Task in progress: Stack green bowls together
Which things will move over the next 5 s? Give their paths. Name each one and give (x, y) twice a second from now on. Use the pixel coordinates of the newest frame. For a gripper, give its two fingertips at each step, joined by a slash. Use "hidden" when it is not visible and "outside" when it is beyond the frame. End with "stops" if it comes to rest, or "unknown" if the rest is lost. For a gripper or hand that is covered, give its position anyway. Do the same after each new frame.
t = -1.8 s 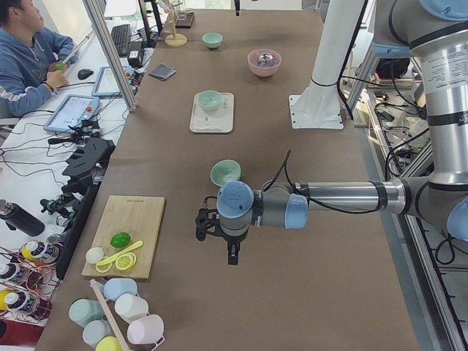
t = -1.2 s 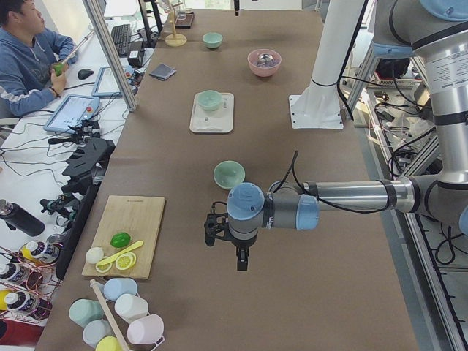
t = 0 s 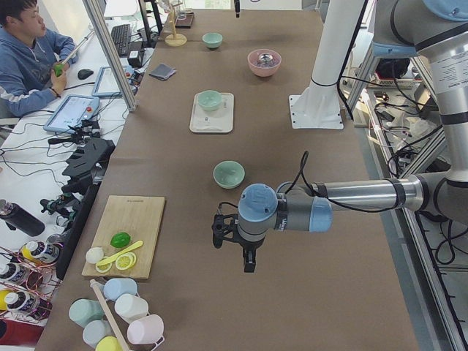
green bowl: (229, 174) (229, 174) (229, 174) (229, 174) (229, 174) (229, 174) (229, 174) (229, 174) (228, 174) (227, 174) (226, 161)
green bowl: (212, 40) (212, 40) (212, 40) (212, 41) (213, 42) (213, 44) (211, 49) (209, 54) (211, 64) (213, 74) (211, 83)
robot's left gripper: (247, 265)/(247, 237) (247, 265)/(247, 237) (244, 262)/(243, 234) (243, 261)/(243, 234) (244, 262)/(244, 234) (243, 255)/(242, 228) (236, 221)/(232, 199) (238, 198)/(234, 180) (235, 192)/(232, 180) (234, 181)/(233, 181) (235, 168)/(235, 167)
robot's right gripper: (239, 19)/(238, 13) (239, 22)/(236, 17) (229, 28)/(227, 21) (219, 37)/(218, 31) (218, 41)/(218, 37) (215, 39)/(215, 39) (212, 41)/(213, 40) (216, 56)/(216, 56) (218, 66)/(219, 66) (220, 76)/(221, 76) (216, 84)/(217, 84)

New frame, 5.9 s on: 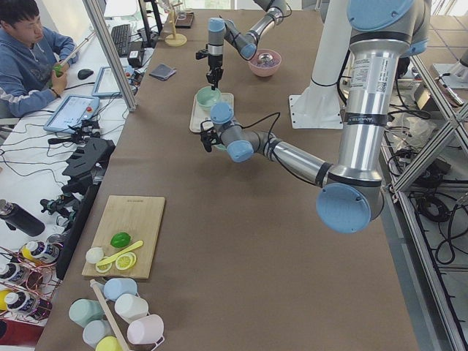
green bowl: (222, 139) (218, 115) (215, 108) (212, 103) (209, 98) hidden hidden hidden (208, 96) stops
robot's left gripper: (233, 153)/(233, 152) (230, 125)/(230, 124) (223, 101)/(223, 100) (222, 97)/(221, 96) (217, 98)/(217, 97) (215, 102)/(213, 94) (210, 117)/(204, 102) (214, 152)/(214, 136) (215, 199)/(223, 180) (228, 230)/(236, 209) (228, 234)/(236, 213)
robot's right gripper: (214, 91)/(216, 90) (212, 82)/(219, 79) (212, 56)/(219, 53) (216, 50)/(222, 47) (218, 48)/(223, 45) (218, 48)/(224, 45) (219, 45)/(225, 42) (227, 36)/(229, 32) (233, 29)/(233, 25) (238, 23)/(237, 18) (239, 21)/(238, 15)

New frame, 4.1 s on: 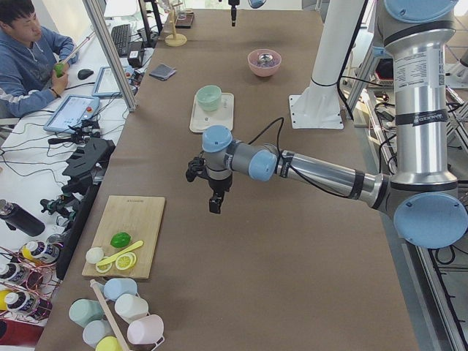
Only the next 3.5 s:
robot's left gripper: (217, 208)/(225, 189) (229, 232)/(237, 211) (228, 235)/(236, 213) (225, 241)/(233, 219) (221, 246)/(230, 222) (218, 242)/(228, 219) stops
robot's right gripper: (234, 28)/(234, 24) (238, 22)/(237, 17) stops

